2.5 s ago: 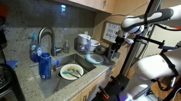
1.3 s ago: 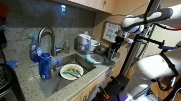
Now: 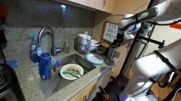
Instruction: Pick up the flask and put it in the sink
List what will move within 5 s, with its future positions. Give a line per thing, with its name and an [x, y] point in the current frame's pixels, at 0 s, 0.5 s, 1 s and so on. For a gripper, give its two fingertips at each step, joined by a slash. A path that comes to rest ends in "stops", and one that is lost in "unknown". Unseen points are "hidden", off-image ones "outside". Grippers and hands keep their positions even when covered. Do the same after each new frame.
gripper: [118, 47]/[114, 48] [118, 46]/[113, 48] [118, 46]/[113, 47] [117, 46]/[113, 48] [117, 46]/[112, 48] [115, 46]/[111, 48] [113, 47]/[109, 49] [113, 48]/[108, 49] [111, 49]/[109, 50] [110, 49]/[110, 50] [111, 49]/[111, 49]

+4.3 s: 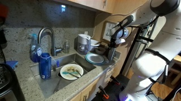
stainless steel flask: [111, 53] [112, 52] [112, 50] [108, 46] [100, 45] [94, 45] [91, 45] [86, 48] [80, 53] [77, 57] [76, 61]
gripper: [111, 49]/[110, 49] [111, 50]/[111, 50] [111, 47]/[111, 47] [108, 42]/[107, 42] [99, 40]/[99, 40] [93, 40]/[93, 40] [90, 40]/[90, 40] [85, 42]/[85, 42] [79, 49]/[78, 49] [76, 53]/[76, 53] [75, 56]/[75, 57]

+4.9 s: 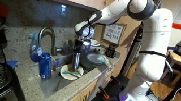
stainless steel flask: [76, 60] [76, 63] [76, 64] [76, 64] [76, 65] [76, 65] [74, 65] stops
gripper: [75, 56]/[75, 56] [75, 59]/[75, 60] [76, 62]/[75, 62] [75, 62]/[75, 62] [76, 61]/[75, 63] [77, 59]/[74, 62] [77, 54]/[74, 57] [77, 53]/[74, 56] [79, 50]/[76, 53] [82, 48]/[78, 50] [85, 46]/[81, 48]

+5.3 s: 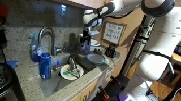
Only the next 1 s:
gripper: [88, 45]/[83, 46] [92, 45]/[86, 46] [94, 45]/[88, 46]

